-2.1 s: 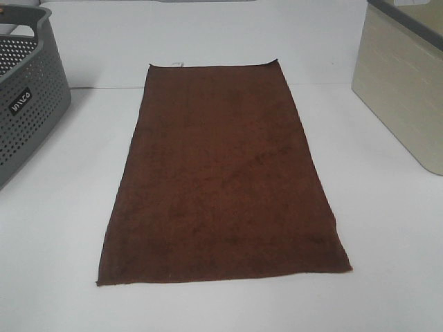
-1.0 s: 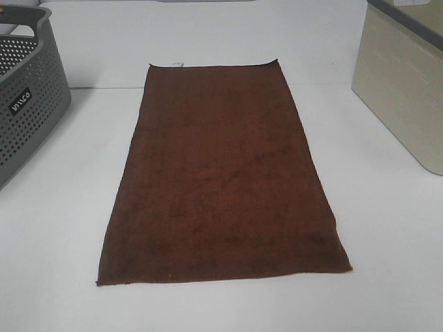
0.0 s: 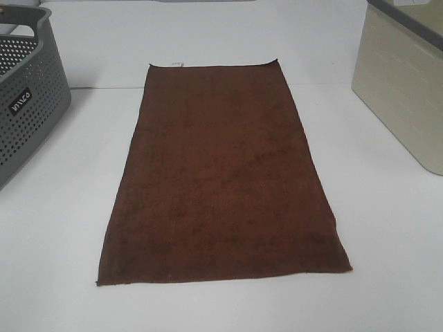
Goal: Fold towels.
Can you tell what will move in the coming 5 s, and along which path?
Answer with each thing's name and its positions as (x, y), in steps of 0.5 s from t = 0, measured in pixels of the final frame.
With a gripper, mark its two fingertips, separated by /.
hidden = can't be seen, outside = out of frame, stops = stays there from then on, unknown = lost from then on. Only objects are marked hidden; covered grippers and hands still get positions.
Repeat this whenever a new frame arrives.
brown towel: (221, 182) (221, 182) (221, 182) (221, 182) (221, 182) (221, 182) (221, 182) (221, 182) (220, 181) (219, 185) (216, 199)
left gripper: outside outside outside outside outside outside (77, 216)/(47, 233) (108, 226)/(82, 243) (127, 224)/(115, 234) (134, 229)/(131, 235) (117, 247)/(114, 254)
right gripper: outside outside outside outside outside (410, 197)/(436, 214) (347, 216)/(402, 230) (325, 227)/(365, 240) (314, 230)/(332, 238) (313, 233)/(316, 238) (329, 236)/(332, 242)

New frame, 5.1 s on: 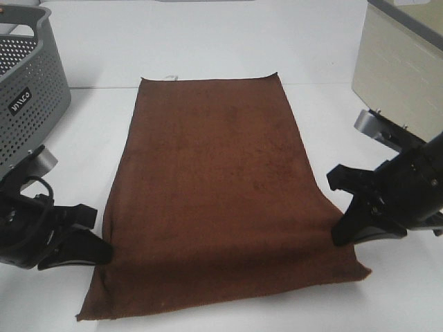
brown towel: (215, 203) (214, 193) (213, 180) (212, 148) (211, 127) (212, 132) stops
left gripper: (112, 252)/(109, 259) (113, 231)/(110, 238) (117, 199)/(114, 206) (138, 114)/(135, 119) (145, 68)/(140, 74) (153, 75)/(133, 85) (161, 76)/(123, 88) (152, 102)/(115, 121) (151, 112)/(113, 132) (157, 128)/(125, 143) (149, 149)/(141, 153)
right gripper: (333, 237)/(336, 243) (327, 215)/(330, 221) (317, 185)/(320, 192) (290, 116)/(293, 121) (277, 79)/(280, 83) (270, 86)/(279, 90) (258, 99)/(294, 111) (268, 122)/(308, 135) (272, 136)/(312, 150) (269, 144)/(302, 151) (278, 152)/(285, 154)

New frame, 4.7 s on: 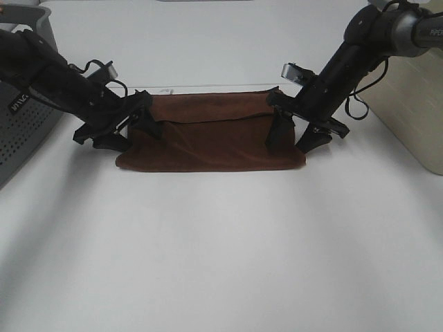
brown towel: (212, 133) (209, 137) (202, 158) (193, 166) (187, 141) (189, 143) (190, 143) (186, 143) (181, 138) (199, 130) (210, 133)
left gripper: (160, 135)/(130, 147) (142, 156)/(138, 158) (119, 175)/(115, 178) (107, 179)/(103, 182) (112, 124)/(102, 128) (125, 128)/(100, 135) (127, 134)/(104, 140) (121, 132)/(106, 137) (124, 110)/(119, 113) (184, 73)/(177, 76) (189, 50)/(165, 61)
right gripper: (268, 146)/(297, 150) (281, 157)/(285, 159) (289, 175)/(292, 177) (282, 177)/(286, 178) (270, 129)/(277, 131) (261, 134)/(279, 136) (254, 129)/(286, 137) (249, 120)/(291, 132) (252, 101)/(295, 113) (257, 75)/(302, 89) (242, 69)/(285, 89)

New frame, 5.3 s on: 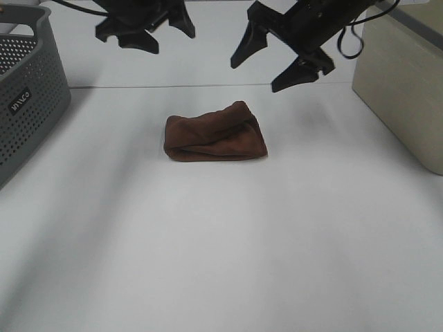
left gripper: (193, 35)/(157, 51) (163, 25)/(127, 40) (158, 27)/(121, 40) (118, 27)/(75, 31) (51, 19)/(3, 15) outside outside outside outside outside outside
right gripper: (233, 66)/(273, 90) (193, 62)/(217, 99) (211, 109)/(244, 137) (240, 80)/(282, 102) (289, 78)/(343, 91) outside outside outside outside outside outside

